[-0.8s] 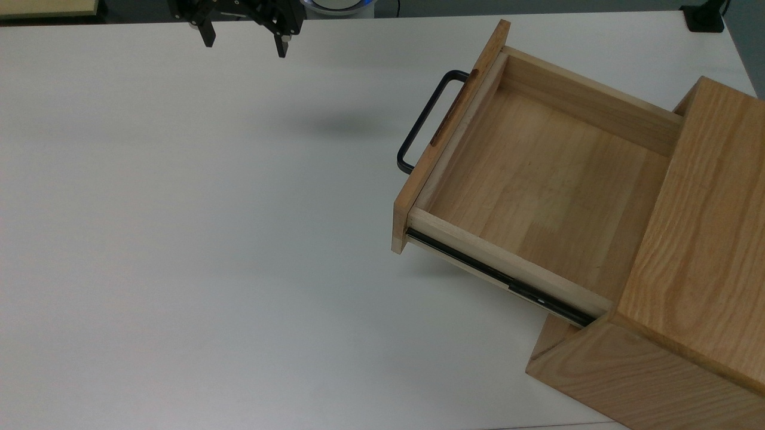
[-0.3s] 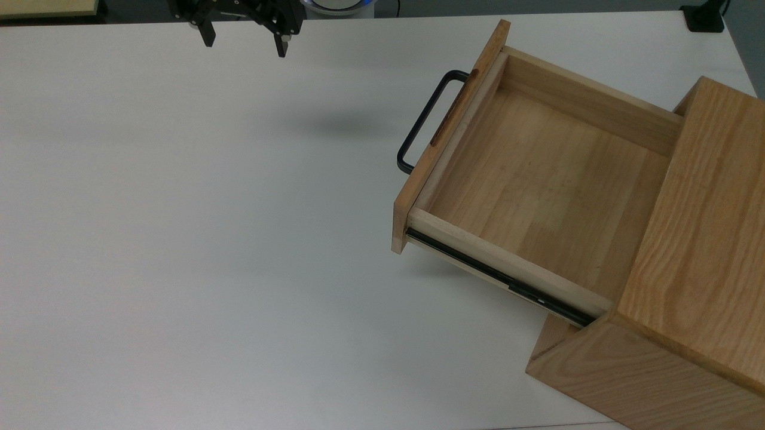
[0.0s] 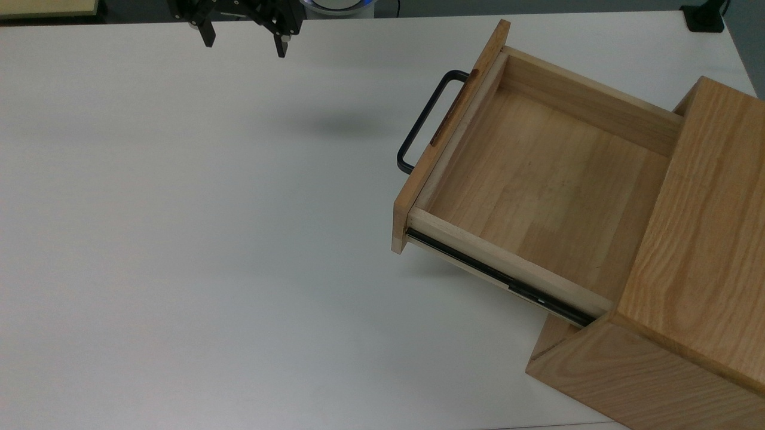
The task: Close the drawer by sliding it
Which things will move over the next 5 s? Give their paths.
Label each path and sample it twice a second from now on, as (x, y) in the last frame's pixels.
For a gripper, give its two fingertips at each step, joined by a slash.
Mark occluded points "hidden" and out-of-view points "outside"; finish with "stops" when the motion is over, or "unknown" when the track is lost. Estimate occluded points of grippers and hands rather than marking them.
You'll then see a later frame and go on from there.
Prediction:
wooden drawer with black handle: (545, 173) (545, 173) (545, 173) (545, 173) (567, 182) (623, 207) (681, 232) (720, 249) (739, 257) stops
gripper: (218, 46)/(281, 55) (245, 53)/(267, 50) (278, 63)/(278, 63) (356, 112)/(356, 112) (425, 135)/(425, 134) (493, 166)/(494, 166) (550, 210)/(550, 210) (583, 217)/(583, 216) (602, 222)/(602, 222) (601, 217)/(601, 216) (472, 124)/(478, 119)

